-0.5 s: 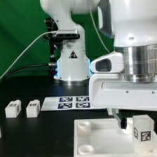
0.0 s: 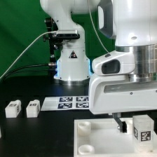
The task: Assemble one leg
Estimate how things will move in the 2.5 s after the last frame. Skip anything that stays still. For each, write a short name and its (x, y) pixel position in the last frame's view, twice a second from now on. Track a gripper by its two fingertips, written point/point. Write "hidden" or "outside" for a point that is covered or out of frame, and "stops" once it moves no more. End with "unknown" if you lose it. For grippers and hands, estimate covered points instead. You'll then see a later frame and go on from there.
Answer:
gripper: (126, 132)/outside (135, 130)/(150, 131) (136, 128)/(144, 134) (141, 127)/(142, 134) (141, 124)/(144, 138) (154, 116)/outside

